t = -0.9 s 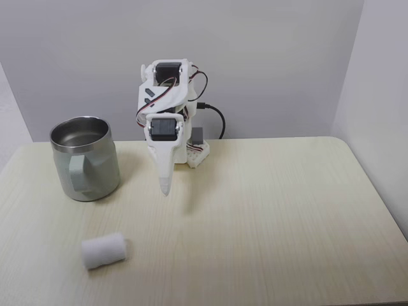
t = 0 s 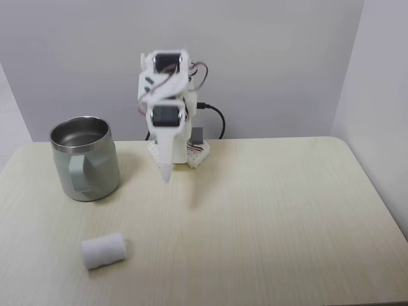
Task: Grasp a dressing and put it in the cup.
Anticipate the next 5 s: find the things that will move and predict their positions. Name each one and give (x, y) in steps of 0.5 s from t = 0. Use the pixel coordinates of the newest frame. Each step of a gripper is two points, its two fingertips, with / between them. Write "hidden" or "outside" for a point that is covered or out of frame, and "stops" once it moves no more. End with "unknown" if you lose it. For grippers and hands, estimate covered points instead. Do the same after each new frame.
white gauze roll: (104, 251) (104, 251) (104, 251) (104, 251) (105, 242) (94, 204) (76, 150) (71, 110) (76, 110) (75, 117) hidden
white robot gripper: (166, 182)/(167, 177) (130, 191)/(132, 182) (107, 225)/(110, 206) (107, 264)/(108, 233) (109, 258)/(107, 236) (98, 218)/(98, 205) (80, 165)/(82, 153) (75, 125)/(77, 114) (80, 122)/(81, 113) (80, 134)/(80, 120) (81, 142)/(80, 120)

